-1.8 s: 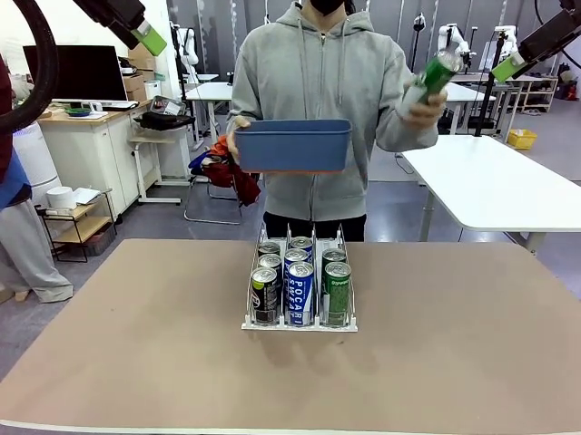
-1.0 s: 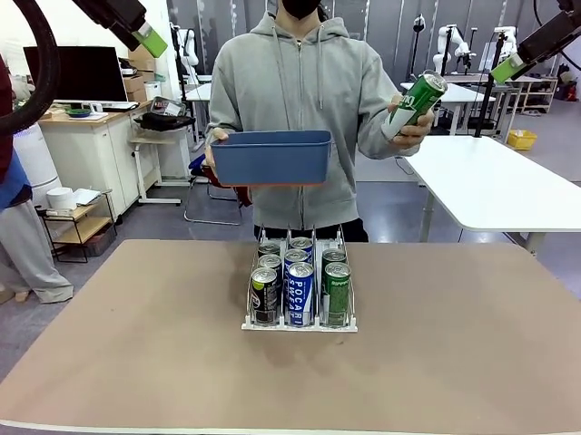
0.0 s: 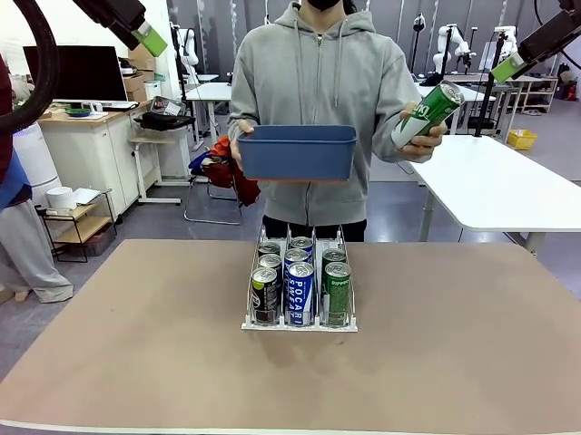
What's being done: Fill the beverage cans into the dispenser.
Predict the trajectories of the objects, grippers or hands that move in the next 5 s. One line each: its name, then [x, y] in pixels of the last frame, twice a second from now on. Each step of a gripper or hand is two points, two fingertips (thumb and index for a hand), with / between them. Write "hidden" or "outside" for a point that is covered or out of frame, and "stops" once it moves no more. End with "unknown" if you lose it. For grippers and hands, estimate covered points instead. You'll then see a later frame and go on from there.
hand on the right: [402, 113]/[446, 127] [406, 115]/[449, 131] [407, 115]/[450, 132] [407, 117]/[451, 134] [404, 118]/[449, 135] [402, 119]/[447, 136] [402, 119]/[447, 136] [402, 119]/[447, 137] stops
robot's right gripper: [505, 78]/[493, 79] [505, 78]/[493, 79] [506, 78]/[493, 79] [493, 84]/[480, 89] [473, 99]/[460, 103] [460, 104]/[446, 111] [446, 114]/[432, 119] [442, 119]/[427, 125] [432, 124]/[426, 126] [430, 125]/[430, 125] [437, 122]/[428, 124]

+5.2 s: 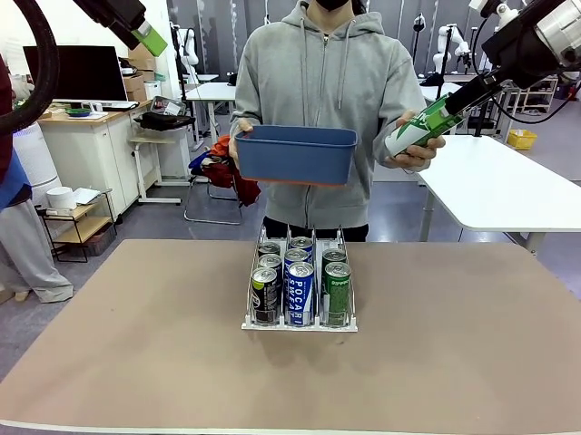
green and white soda can: [424, 125] [424, 126] [424, 127] [424, 128] [424, 128] [428, 143] [439, 181] [450, 219] [429, 256] [400, 267] [395, 271]
blue plastic bin: [296, 155] [294, 153] [288, 151] [290, 151] [298, 153] [306, 154] [314, 155] [322, 155] stops
hand on the left: [251, 129]/[238, 157] [249, 127]/[236, 156] [242, 125]/[229, 154] [243, 127]/[232, 156] [250, 131]/[241, 161] [257, 133]/[249, 164] [265, 132]/[258, 164] [274, 132]/[267, 163] stops
hand on the right: [399, 121]/[444, 140] [399, 121]/[444, 142] [415, 109]/[454, 157] [408, 110]/[433, 169] [379, 123]/[387, 173] [364, 132]/[362, 176] [370, 133]/[368, 176] [376, 135]/[375, 177] stops
robot's right gripper: [437, 122]/[427, 124] [437, 123]/[428, 125] [437, 124]/[428, 126] [437, 124]/[428, 126] [437, 124]/[428, 126] [437, 124]/[428, 126] [462, 143]/[459, 151] [475, 194]/[470, 207] [453, 263]/[446, 277] [414, 261]/[404, 276] [409, 257]/[400, 272]

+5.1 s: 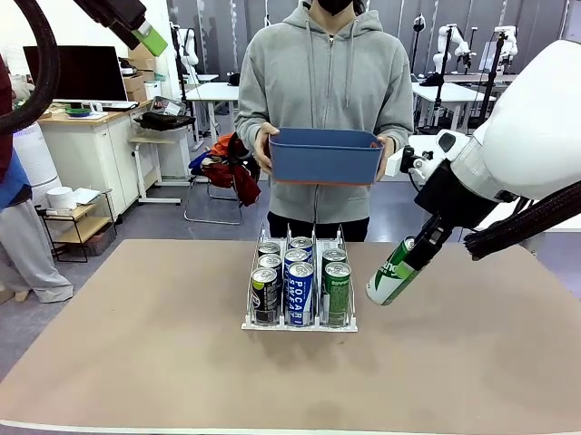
green and white soda can: [395, 271] [393, 284] [378, 295] [365, 297] [353, 298] [348, 292] [343, 287] [341, 284] [345, 291] [341, 294] [339, 294]
green and white soda can: [336, 295] [336, 295] [336, 295] [336, 295] [336, 294] [338, 289] [339, 284] [339, 279] stops
green and white soda can: [333, 279] [333, 279] [333, 279] [333, 279] [333, 278] [333, 275] [332, 271] [332, 266] stops
robot's right gripper: [409, 258]/[400, 274] [408, 269]/[398, 284] [391, 282]/[377, 297] [371, 289]/[354, 302] [366, 290]/[348, 302] [360, 286]/[341, 296] [354, 277]/[334, 286] [351, 274]/[332, 282] [356, 281]/[337, 289] [352, 285]/[334, 293] [350, 285]/[332, 293]

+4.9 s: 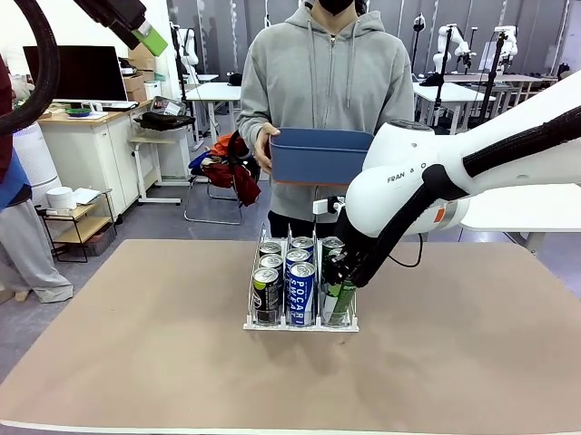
robot's right gripper: [350, 285]/[332, 293] [352, 283]/[331, 292] [355, 269]/[327, 280] [361, 260]/[330, 270] [361, 262]/[330, 272] [362, 259]/[331, 268] [396, 192]/[370, 193] [420, 125]/[394, 121] [424, 70]/[397, 67] [431, 56]/[402, 52] [431, 56]/[402, 52]

